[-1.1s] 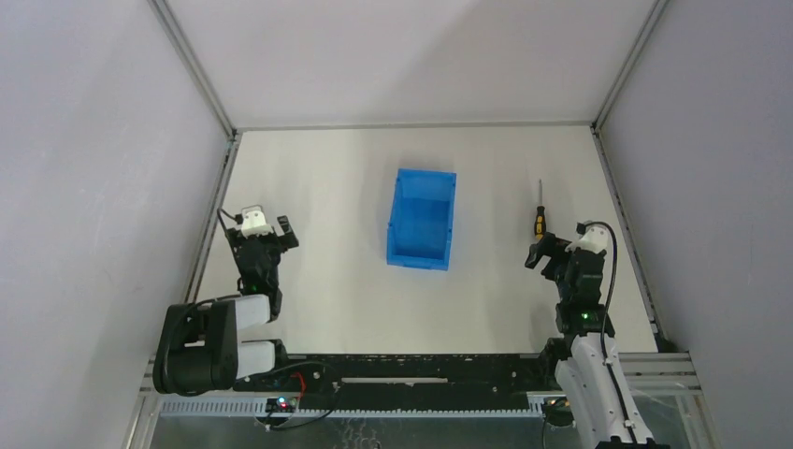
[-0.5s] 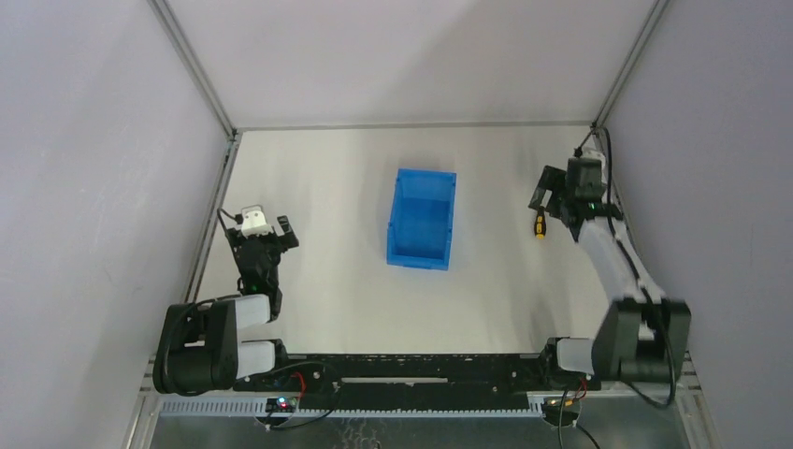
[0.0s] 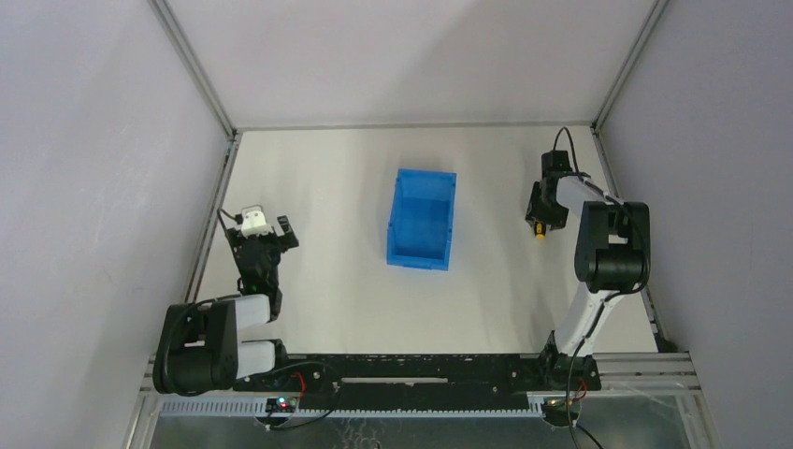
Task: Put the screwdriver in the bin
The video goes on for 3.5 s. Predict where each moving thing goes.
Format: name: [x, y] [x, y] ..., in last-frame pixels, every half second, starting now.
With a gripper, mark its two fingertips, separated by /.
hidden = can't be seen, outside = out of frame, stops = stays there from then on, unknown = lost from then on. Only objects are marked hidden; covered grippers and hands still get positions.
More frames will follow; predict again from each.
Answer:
black and yellow screwdriver: [540, 212] [520, 198] [487, 175] [437, 201] [424, 225] [423, 232] stops
right gripper: [529, 222]/[550, 227] [516, 211]/[526, 214] [483, 194]/[493, 197] [436, 215]/[446, 218] [420, 236]/[436, 236] [413, 242]/[441, 241] [437, 208]/[461, 211] [499, 211]/[521, 217]

